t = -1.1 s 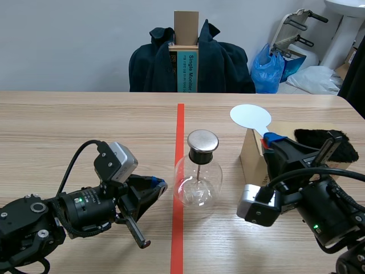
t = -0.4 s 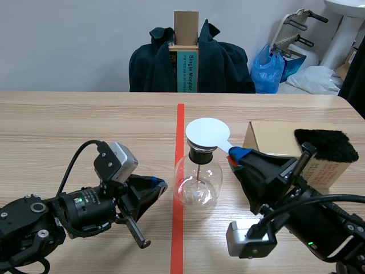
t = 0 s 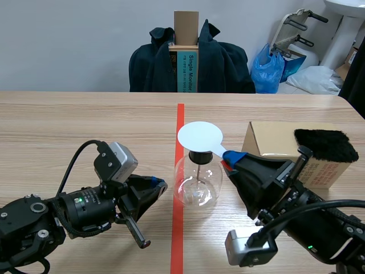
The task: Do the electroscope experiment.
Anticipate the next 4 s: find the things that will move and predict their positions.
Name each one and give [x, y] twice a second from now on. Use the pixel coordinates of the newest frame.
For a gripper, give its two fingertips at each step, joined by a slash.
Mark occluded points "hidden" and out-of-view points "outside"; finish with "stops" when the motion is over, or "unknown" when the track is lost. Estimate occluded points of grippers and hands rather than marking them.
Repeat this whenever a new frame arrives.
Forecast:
white round paddle with red-taped handle: [204, 141] [202, 142] [229, 128] [258, 133] [287, 138] [287, 143] [282, 147] stops
robot's left gripper: [164, 185]/[164, 185] [164, 185]/[164, 185] [164, 185]/[164, 185] [164, 185]/[164, 185] [156, 179]/[156, 179] [119, 201]/[119, 201] [99, 163]/[129, 227] [99, 164]/[129, 227] [103, 168]/[136, 228]
robot's right gripper: [227, 158]/[227, 157] [226, 159]/[226, 159] [248, 144]/[248, 144] [295, 142]/[295, 141] [313, 158]/[314, 157] [289, 155]/[290, 154] [283, 179]/[305, 137] [336, 260]/outside [317, 125]/outside

